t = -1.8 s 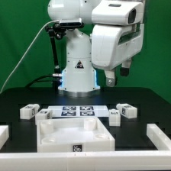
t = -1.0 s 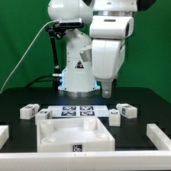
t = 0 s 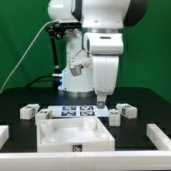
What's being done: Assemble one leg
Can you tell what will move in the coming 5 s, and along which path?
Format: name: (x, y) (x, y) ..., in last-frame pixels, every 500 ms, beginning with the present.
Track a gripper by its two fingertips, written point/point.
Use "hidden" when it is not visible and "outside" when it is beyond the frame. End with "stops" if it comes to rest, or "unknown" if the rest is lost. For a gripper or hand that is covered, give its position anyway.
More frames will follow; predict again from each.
white square tabletop: (75, 136) (75, 136) (75, 136) (75, 136) (75, 136) (75, 136) (79, 136) (96, 137) (117, 138) (123, 139) (123, 139)
gripper: (100, 107)/(96, 98) (88, 110)/(84, 101) (79, 115)/(75, 106) (66, 129)/(62, 118) (65, 130)/(62, 122) (63, 126)/(63, 125) (64, 126)/(64, 125) (86, 127)/(86, 126) (105, 128)/(104, 127) (109, 128)/(109, 127) (110, 131)/(108, 125)

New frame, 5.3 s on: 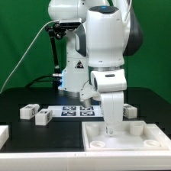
gripper: (111, 133)/(107, 123) (111, 131)/(107, 121) (113, 108)/(111, 101) (110, 108)/(115, 102) (117, 105)/(132, 100) (121, 104)/(142, 100) (123, 102)/(142, 99) (124, 102)/(143, 98) (123, 106)/(140, 101) (120, 109)/(137, 104) (122, 108)/(136, 104)

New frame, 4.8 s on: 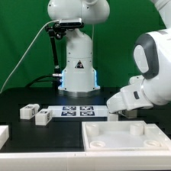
white table leg with tags: (127, 110) (129, 110) (130, 105) (132, 99) (134, 95) (136, 91) (135, 93) (127, 92) (137, 95) (155, 105) (155, 113)
gripper: (120, 108)/(137, 104) (125, 107)/(133, 105) (125, 107)/(133, 105) (126, 88)/(134, 86) (127, 89)/(135, 87) (130, 90)/(138, 87) (128, 93)/(136, 91) (117, 89)/(126, 89) (130, 95)/(140, 93) (145, 106)/(155, 104) (144, 113)/(154, 111)

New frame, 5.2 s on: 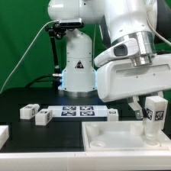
white table leg with tags: (154, 117) (154, 121) (153, 127) (151, 128) stops
gripper: (145, 116)/(155, 114) (143, 121)/(154, 119) (143, 127)/(153, 125) (141, 129)/(151, 127) (134, 130)/(157, 125) (135, 119)/(160, 115) (142, 120)/(166, 112) (139, 121)/(162, 111) (136, 121)/(162, 113) (136, 122)/(162, 114) (137, 124)/(165, 117)

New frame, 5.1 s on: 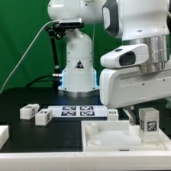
white table leg with tags: (149, 128) (151, 128) (151, 128) (151, 128) (151, 129) (152, 129) (152, 129) (152, 129) (153, 129) (152, 129) (151, 130)
gripper: (139, 124)/(165, 117) (146, 122)/(158, 119) (145, 122)/(159, 120) (145, 121)/(158, 122) (147, 121)/(156, 123) (141, 121)/(164, 125) (139, 123)/outside (139, 125)/(169, 121) (146, 124)/(160, 122) (144, 124)/(159, 123) (146, 123)/(157, 125)

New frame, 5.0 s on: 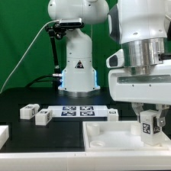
gripper: (146, 123)/(157, 125) (149, 122)/(155, 125) (147, 121)/(160, 126) (141, 122)/(169, 124) (141, 123)/outside (139, 125)/(169, 121) (146, 124)/(160, 122) (144, 123)/(158, 124) (146, 122)/(156, 125) (151, 122)/(155, 125) (145, 121)/(159, 127)

